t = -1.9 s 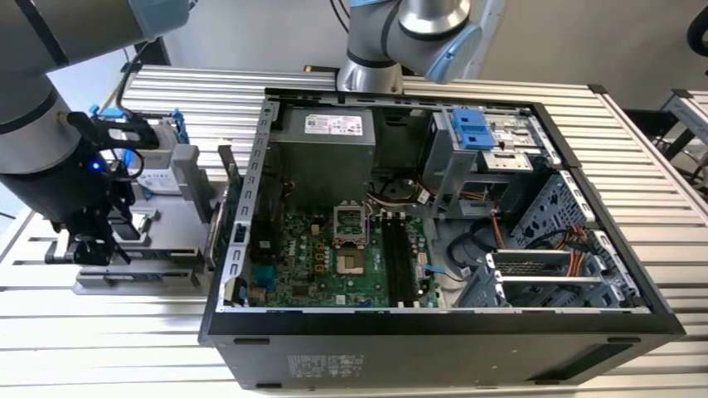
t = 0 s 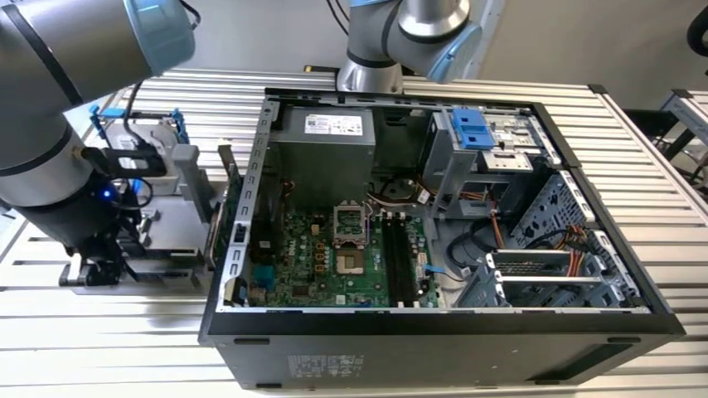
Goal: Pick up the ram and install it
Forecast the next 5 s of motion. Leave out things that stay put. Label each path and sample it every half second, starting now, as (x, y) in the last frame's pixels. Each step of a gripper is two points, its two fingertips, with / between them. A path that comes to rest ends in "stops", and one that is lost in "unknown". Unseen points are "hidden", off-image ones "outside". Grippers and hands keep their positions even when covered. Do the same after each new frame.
gripper: (139, 234)/(117, 295) (141, 238)/(119, 298) (143, 240)/(121, 300) (144, 241)/(121, 302) (144, 241)/(121, 302) (144, 241)/(121, 302) (144, 241)/(122, 302) (143, 241)/(122, 302) (143, 243)/(121, 303) (143, 243)/(121, 303) (137, 276)/(137, 276)

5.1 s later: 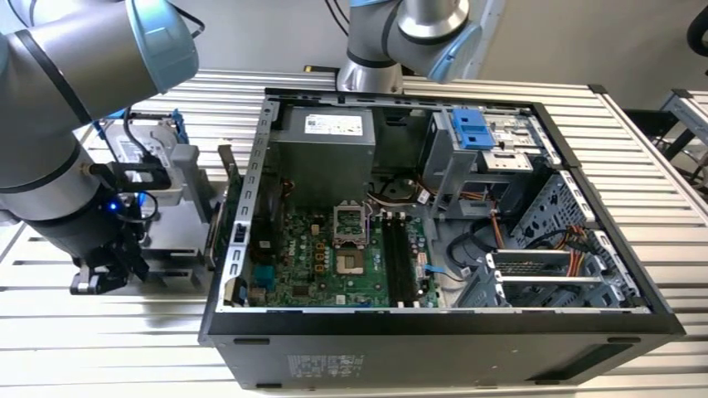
RAM stick: (139, 277) (140, 276) (140, 275) (140, 275) (140, 275) (137, 272) (134, 269) (131, 265) (127, 262) (125, 259) (124, 257)
gripper: (137, 276)/(137, 276) (136, 276)/(136, 276) (136, 276)/(136, 276) (136, 276)/(136, 276) (136, 276)/(136, 276) (134, 273)/(134, 273) (132, 269)/(132, 269) (129, 266)/(129, 266) (127, 262)/(127, 262) (125, 260)/(125, 260) (123, 258)/(123, 258)

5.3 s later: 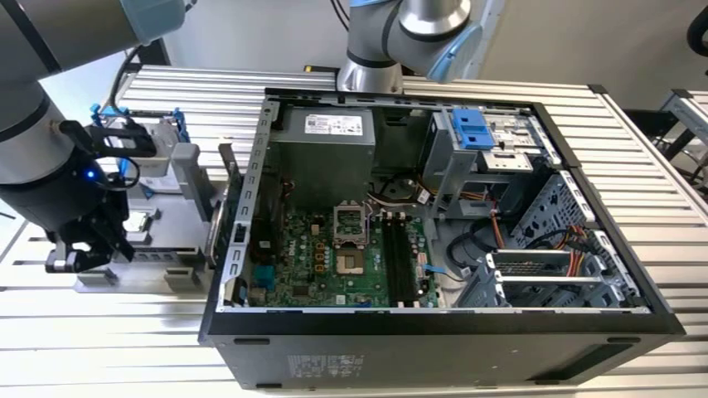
RAM stick: (123, 256) (120, 254) (117, 250) (114, 246) (111, 243) (109, 239) (105, 235) (102, 231) (99, 228) (97, 225) (95, 221)
gripper: (122, 257)/(122, 257) (120, 254)/(120, 254) (117, 250)/(117, 250) (115, 247)/(115, 247) (113, 243)/(113, 243) (110, 239)/(110, 239) (107, 235)/(107, 235) (103, 230)/(103, 230) (101, 227)/(101, 227) (99, 224)/(99, 224) (96, 220)/(96, 220)

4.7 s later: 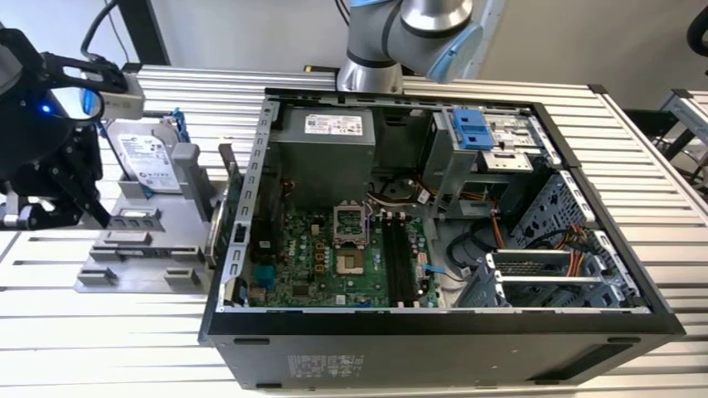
RAM stick: (96, 223) (94, 220) (91, 216) (88, 212) (86, 208) (83, 203) (79, 197) (75, 191) (70, 186) (65, 180) (60, 175)
gripper: (98, 222)/(98, 222) (95, 219)/(95, 219) (92, 215)/(92, 215) (89, 211)/(89, 211) (86, 206)/(86, 206) (82, 200)/(82, 200) (78, 195)/(78, 195) (74, 189)/(74, 189) (70, 183)/(70, 183) (66, 178)/(66, 178) (61, 172)/(61, 172)

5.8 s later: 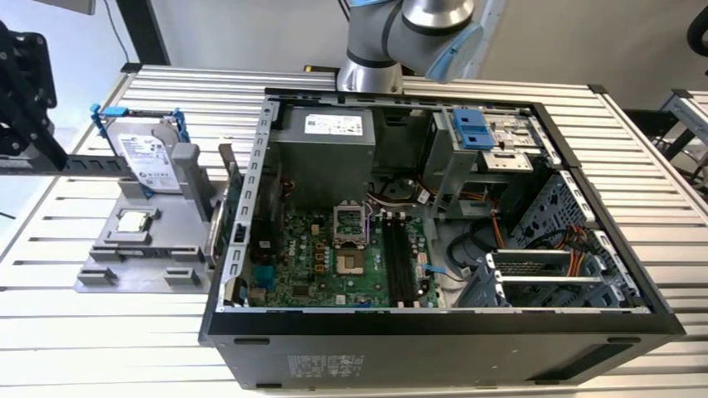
RAM stick: (52, 166) (47, 159) (43, 152) (38, 146) (32, 139) (27, 132) (21, 124) (14, 115) (11, 112) (14, 111) (30, 112)
gripper: (55, 163)/(55, 163) (50, 156)/(50, 156) (45, 149)/(45, 149) (40, 142)/(40, 142) (35, 135)/(35, 135) (30, 128)/(30, 128) (26, 122)/(26, 122) (19, 112)/(19, 112) (15, 107)/(15, 107) (15, 106)/(15, 106) (33, 107)/(33, 107)

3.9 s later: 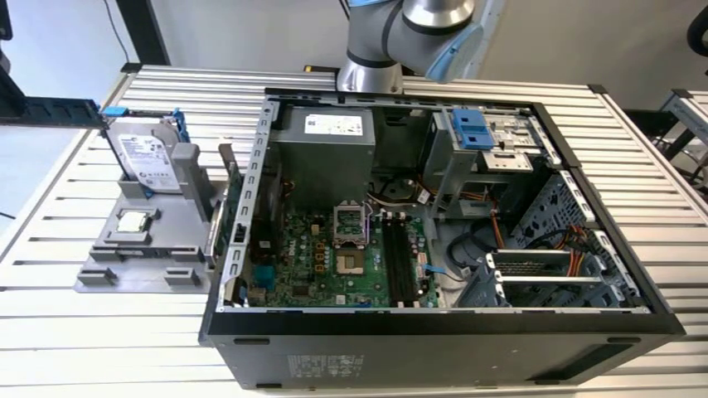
RAM stick: (10, 112) (13, 111) (25, 111) (51, 113) (81, 115) (109, 118) (136, 123) (171, 128) (198, 133) (223, 137) (250, 141)
gripper: (16, 108)/(16, 108) (15, 106)/(15, 106) (28, 107)/(28, 107) (55, 109)/(55, 109) (87, 112)/(87, 112) (118, 115)/(118, 115) (149, 121)/(149, 121) (179, 127)/(179, 127) (205, 131)/(205, 131) (229, 135)/(229, 135) (256, 139)/(256, 139)

